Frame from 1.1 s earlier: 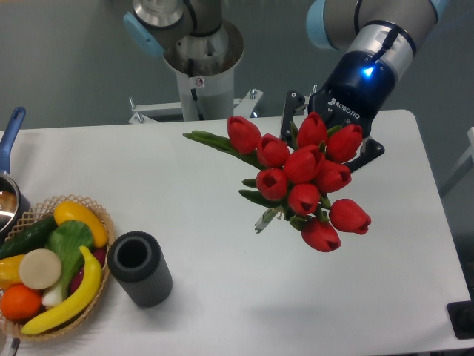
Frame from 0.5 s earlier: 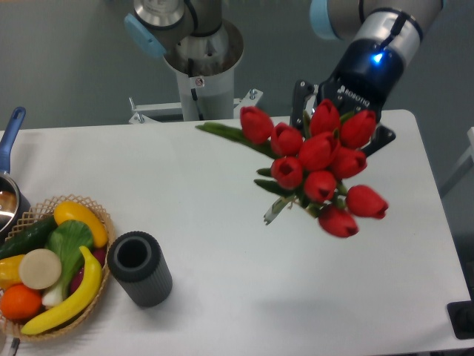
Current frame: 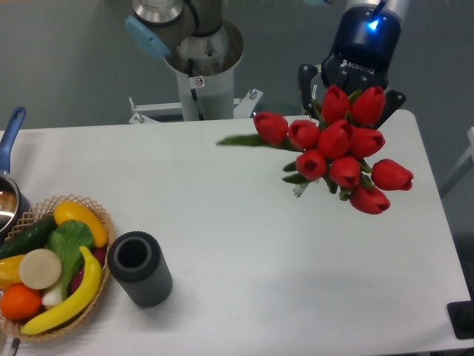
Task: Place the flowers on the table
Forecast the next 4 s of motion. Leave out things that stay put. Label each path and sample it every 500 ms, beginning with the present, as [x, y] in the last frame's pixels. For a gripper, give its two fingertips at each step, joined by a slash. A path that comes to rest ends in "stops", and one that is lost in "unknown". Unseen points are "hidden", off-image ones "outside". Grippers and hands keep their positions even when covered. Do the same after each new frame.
red tulip bouquet: [333, 149] [316, 177] [301, 201] [293, 209] [281, 225] [274, 232] stops
dark gray ribbed vase: [140, 268] [140, 268] [140, 268] [140, 268] [140, 268] [140, 268] [140, 264] [141, 254] [141, 248]
gripper: [344, 156]/[315, 147] [335, 164]/[312, 160] [318, 185]/[299, 181] [317, 187]/[300, 182] [301, 209]/[287, 202] [300, 212]/[287, 205] [314, 214]/[283, 198] [358, 180]/[313, 167] [383, 125]/[344, 104]

